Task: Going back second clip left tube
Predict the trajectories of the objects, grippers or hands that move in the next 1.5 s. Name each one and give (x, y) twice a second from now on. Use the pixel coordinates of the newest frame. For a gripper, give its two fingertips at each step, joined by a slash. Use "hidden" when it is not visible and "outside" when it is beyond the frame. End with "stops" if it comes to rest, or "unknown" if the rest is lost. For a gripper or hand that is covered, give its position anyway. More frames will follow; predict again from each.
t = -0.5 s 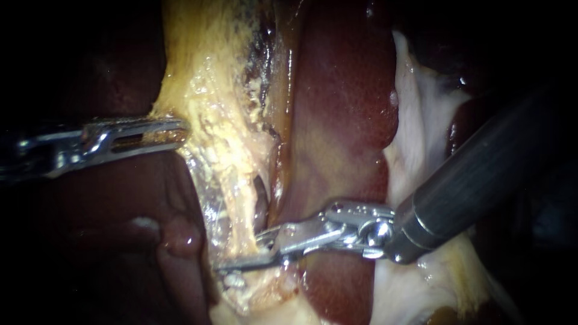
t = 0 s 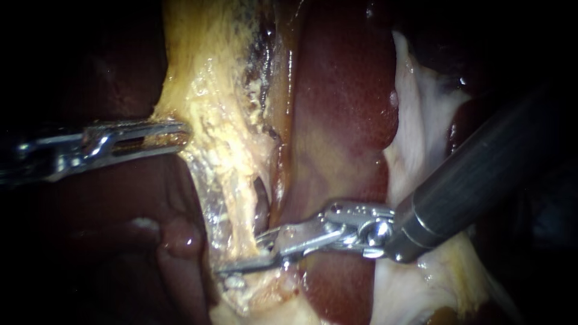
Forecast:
left gripper: (184, 127)/(187, 144) (187, 130)/(189, 148) (188, 130)/(190, 148) (202, 137)/(204, 154)
right gripper: (220, 260)/(217, 269) (255, 225)/(263, 274) (314, 176)/(323, 234) (333, 154)/(343, 218)

